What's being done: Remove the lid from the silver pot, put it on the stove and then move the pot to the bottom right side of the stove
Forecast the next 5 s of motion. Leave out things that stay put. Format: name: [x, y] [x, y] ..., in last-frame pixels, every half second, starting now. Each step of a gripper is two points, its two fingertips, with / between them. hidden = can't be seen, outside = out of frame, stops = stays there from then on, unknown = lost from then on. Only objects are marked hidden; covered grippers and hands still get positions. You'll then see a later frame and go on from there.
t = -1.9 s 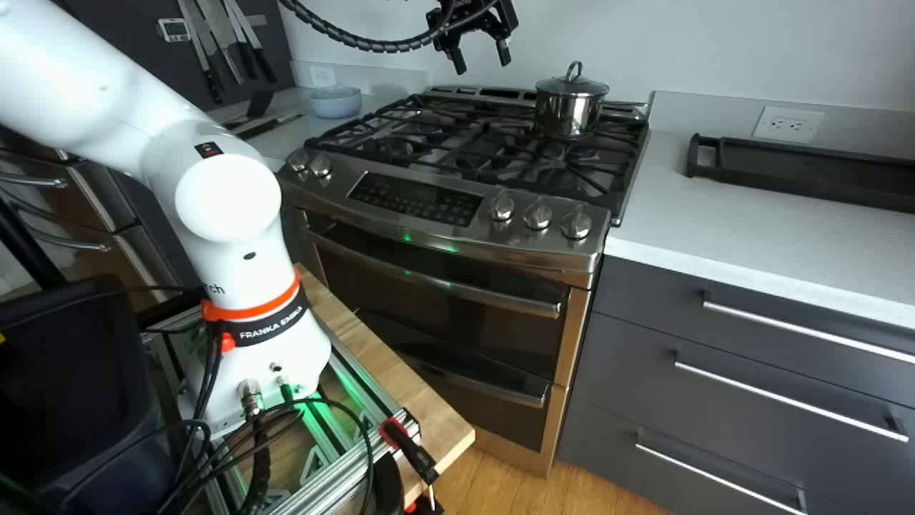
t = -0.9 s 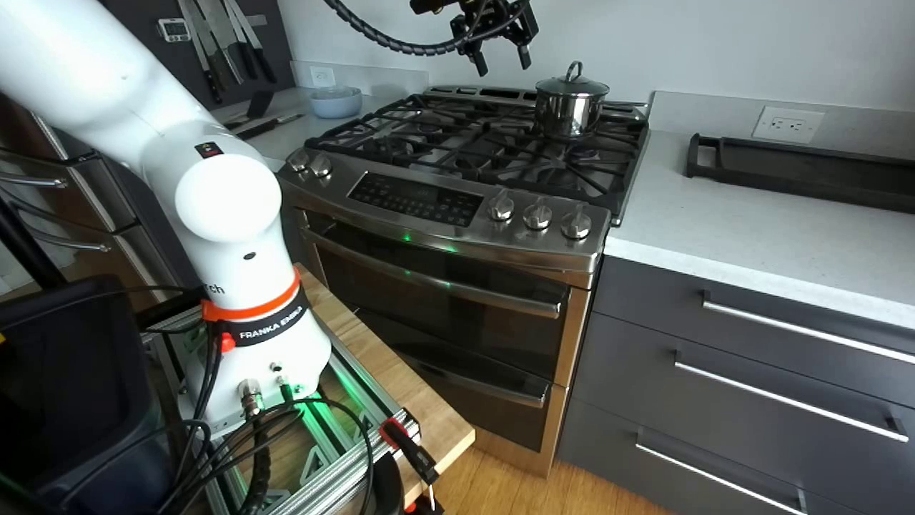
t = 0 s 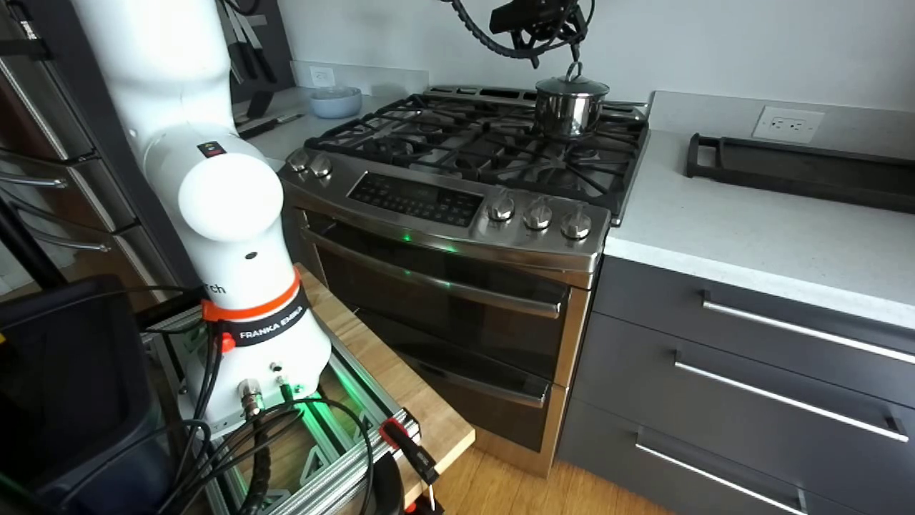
glass pot lid: [572, 83] [572, 83] [572, 83] [572, 83] [572, 83] [565, 75] [557, 67] [547, 60] [504, 54] [474, 67] [458, 84]
gripper: [576, 58]/[538, 66] [586, 62]/[551, 67] [583, 67]/[566, 70] [589, 67]/[565, 70] [581, 71]/[575, 71] [580, 70]/[575, 71] [576, 58]/[571, 58] [554, 44]/[549, 44] [508, 36]/[503, 36] [476, 56]/[471, 57] [459, 72]/[454, 72]

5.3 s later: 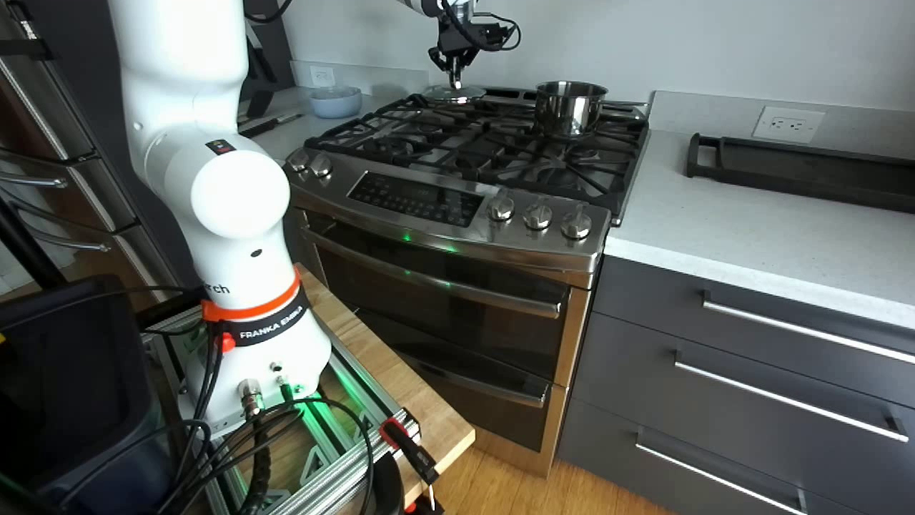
glass pot lid: [453, 92] [458, 105] [462, 110] stops
gripper: [457, 79]/[452, 80] [460, 92]/[455, 93] [463, 98]/[459, 99] [467, 99]/[459, 101] [483, 77]/[459, 85] [534, 47]/[500, 59] [547, 44]/[512, 53] [546, 47]/[512, 54] [562, 55]/[530, 59] [576, 79]/[550, 78] [566, 94]/[548, 85]

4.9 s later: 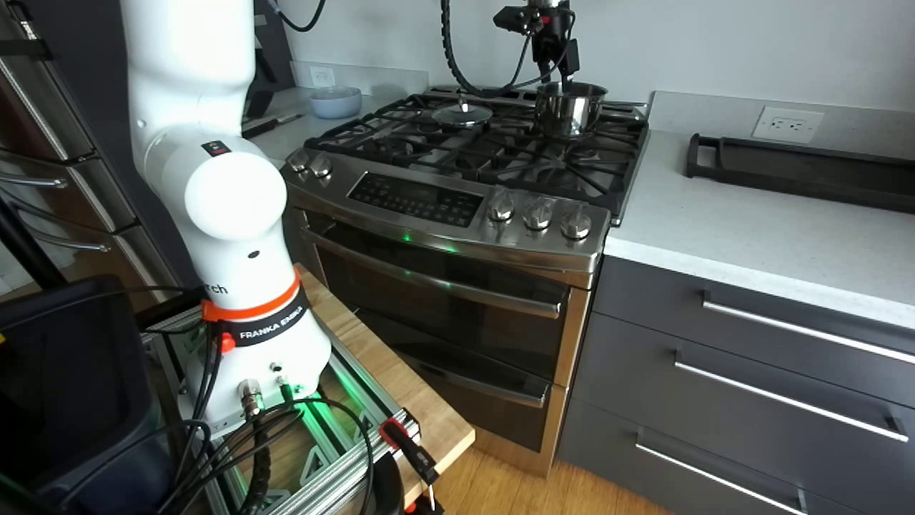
silver pot: [570, 110] [570, 110] [570, 110] [570, 110] [569, 110] [568, 112] [569, 114] [563, 117] [562, 124] [560, 129] [561, 134]
gripper: [568, 91]/[548, 83] [567, 101]/[552, 90] [565, 112]/[555, 99] [566, 116]/[563, 110] [571, 116]/[571, 115] [576, 117]/[576, 116] [578, 119]/[578, 118] [575, 120]/[574, 119] [572, 128]/[571, 127] [569, 137]/[568, 136] [569, 141]/[568, 140]

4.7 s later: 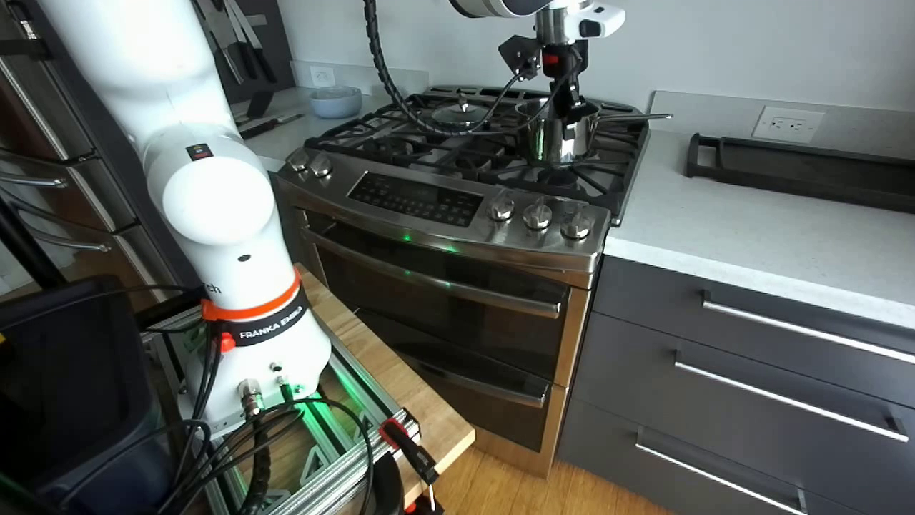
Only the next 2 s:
gripper: [569, 139]/[568, 138] [571, 144]/[567, 138] [580, 131]/[568, 114] [583, 92]/[568, 75] [575, 43]/[556, 32]

